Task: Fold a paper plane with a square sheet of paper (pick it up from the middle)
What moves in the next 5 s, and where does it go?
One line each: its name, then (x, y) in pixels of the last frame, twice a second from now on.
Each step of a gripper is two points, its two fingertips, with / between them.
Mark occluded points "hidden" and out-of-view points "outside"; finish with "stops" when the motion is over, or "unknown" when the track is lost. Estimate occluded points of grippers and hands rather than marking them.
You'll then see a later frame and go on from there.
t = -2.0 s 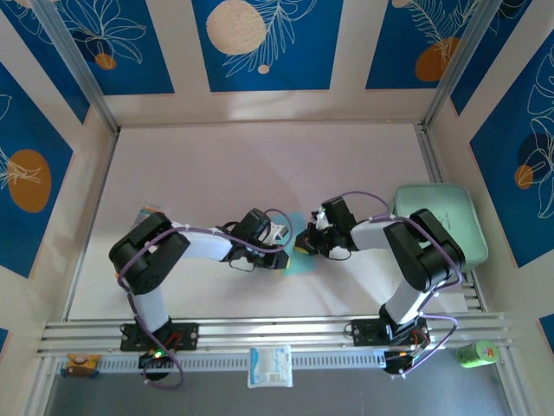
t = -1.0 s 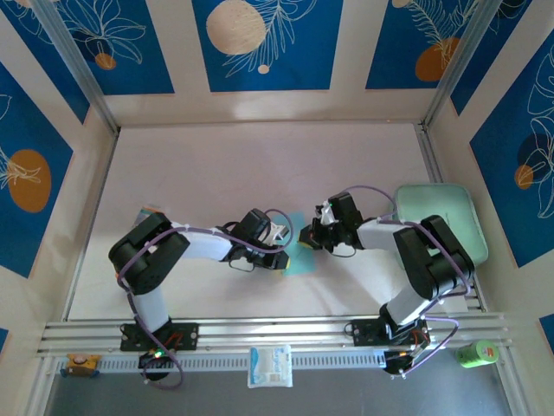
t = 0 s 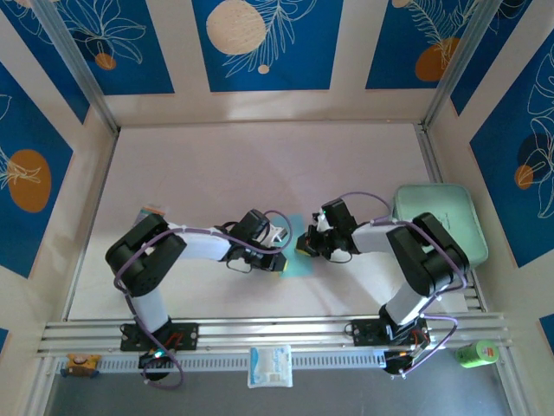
robot's left gripper: (284, 268)/(285, 268) (290, 260)/(290, 260) (292, 262)/(292, 262) (284, 270)/(285, 270) (276, 277)/(278, 277) (288, 267)/(289, 267) (278, 278)/(279, 278) (286, 265)/(287, 266) stops
robot's right gripper: (297, 248)/(297, 248) (297, 247)/(297, 247) (297, 247)/(297, 247) (297, 247)/(297, 247) (297, 247)/(297, 247) (297, 247)/(297, 247) (297, 247)/(297, 247) (298, 247)/(298, 247) (301, 248)/(301, 248) (298, 251)/(298, 251) (312, 237)/(312, 237)

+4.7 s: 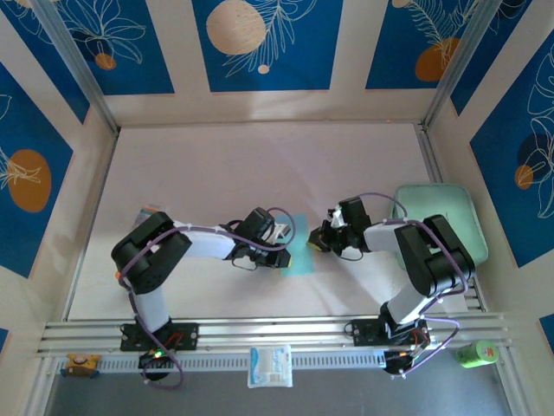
robot's left gripper: (289, 265)/(289, 265) (286, 264)/(288, 264) (286, 255)/(287, 255) (284, 259)/(285, 259) (285, 259)/(285, 259) (285, 259)/(285, 259) (285, 259)/(285, 259) (285, 260)/(285, 260) (285, 260)/(285, 260) (285, 261)/(286, 261) (280, 251)/(286, 252)
robot's right gripper: (309, 241)/(309, 242) (309, 236)/(310, 237) (307, 255)/(312, 258) (305, 266)/(313, 270) (301, 265)/(309, 269) (297, 254)/(305, 260) (298, 251)/(306, 257) (299, 252)/(304, 256) (298, 250)/(302, 254) (299, 249)/(301, 251) (303, 241)/(304, 241)

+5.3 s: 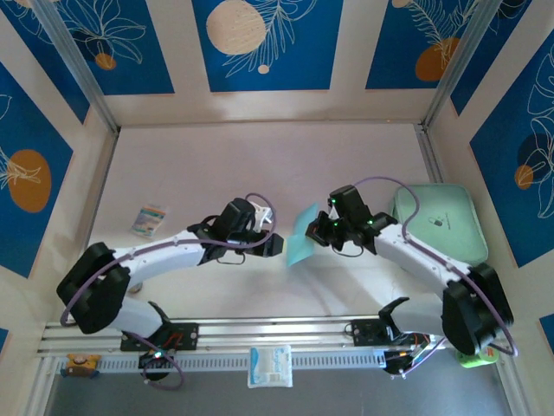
light blue folded paper: (303, 236) (317, 239) (322, 236) (325, 233) (316, 234) (298, 240) (285, 246) stops
robot's left gripper: (276, 245)/(283, 246) (273, 244)/(281, 245) (250, 235)/(261, 236) (215, 238)/(240, 235) (197, 244)/(223, 235) (188, 248)/(215, 240) (192, 248)/(220, 243) (222, 247)/(245, 242) (252, 253)/(274, 250) (264, 254)/(276, 250) (267, 253)/(275, 249)
robot's right gripper: (309, 234)/(309, 234) (322, 240)/(322, 240) (325, 234)/(325, 234) (328, 226)/(328, 226) (318, 227)/(318, 227) (296, 235)/(296, 235) (267, 247)/(279, 243) (293, 244)/(301, 245) (295, 244)/(296, 245) (297, 248)/(298, 249) (298, 248)/(298, 249)

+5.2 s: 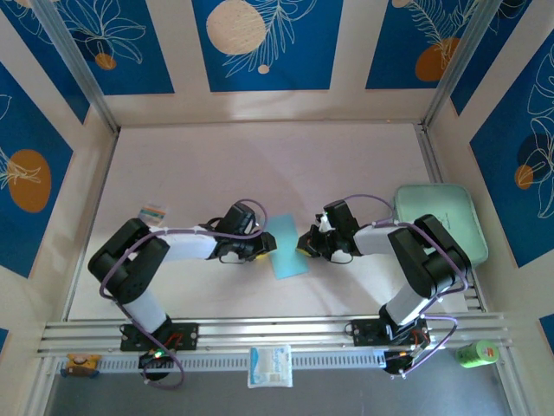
robot's left gripper: (267, 253)/(276, 249) (273, 248)/(277, 246) (275, 246)/(277, 245) (276, 243)/(277, 243) (277, 244)/(277, 243) (272, 248)/(277, 245) (272, 251)/(278, 248) (269, 253)/(277, 249) (271, 254)/(277, 251) (276, 252)/(280, 250) (277, 251)/(278, 251)

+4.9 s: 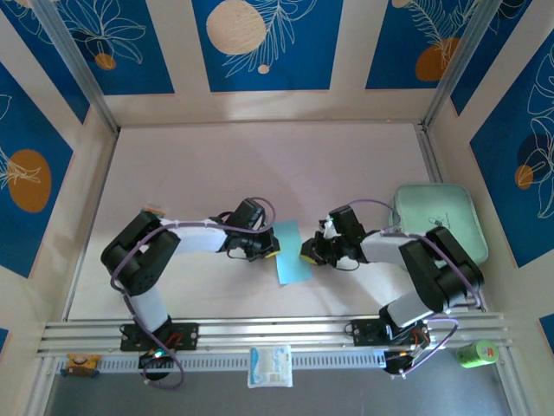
robot's left gripper: (278, 252)/(279, 252) (277, 249)/(277, 249) (277, 246)/(278, 245) (276, 248)/(277, 247) (276, 247)/(277, 247) (276, 247)/(277, 247) (276, 248)/(276, 247) (254, 248)/(268, 240) (254, 242)/(259, 240) (274, 239)/(275, 238) (281, 247)/(282, 247)
robot's right gripper: (301, 253)/(303, 255) (294, 245)/(303, 247) (277, 282)/(286, 268) (280, 280)/(289, 264) (281, 280)/(288, 267) (284, 274)/(287, 268) (287, 272)/(288, 272) (289, 268)/(289, 268) (276, 272)/(276, 272) (284, 272)/(284, 272) (284, 273)/(284, 273)

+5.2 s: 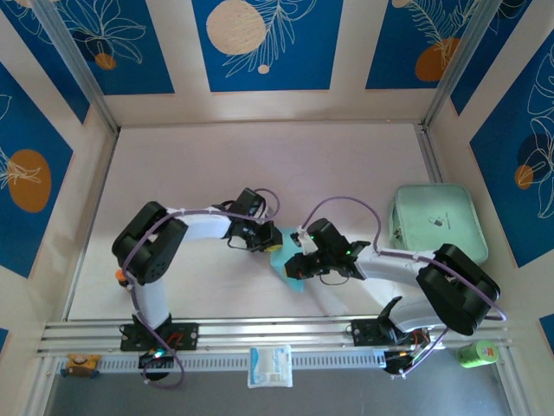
robot's left gripper: (279, 247)/(283, 246) (279, 242)/(281, 240) (290, 239)/(292, 239) (290, 245)/(291, 245) (289, 247)/(290, 247) (288, 247)/(289, 247) (286, 248)/(287, 248) (286, 248)/(287, 248) (286, 248)/(287, 248) (284, 247)/(285, 247) (272, 239)/(278, 238)
robot's right gripper: (286, 271)/(286, 271) (293, 266)/(293, 266) (290, 268)/(290, 268) (293, 270)/(293, 270) (299, 267)/(299, 267) (299, 269)/(299, 269) (299, 271)/(300, 271) (299, 270)/(300, 270) (300, 271)/(300, 271) (298, 270)/(299, 270) (293, 265)/(294, 265)

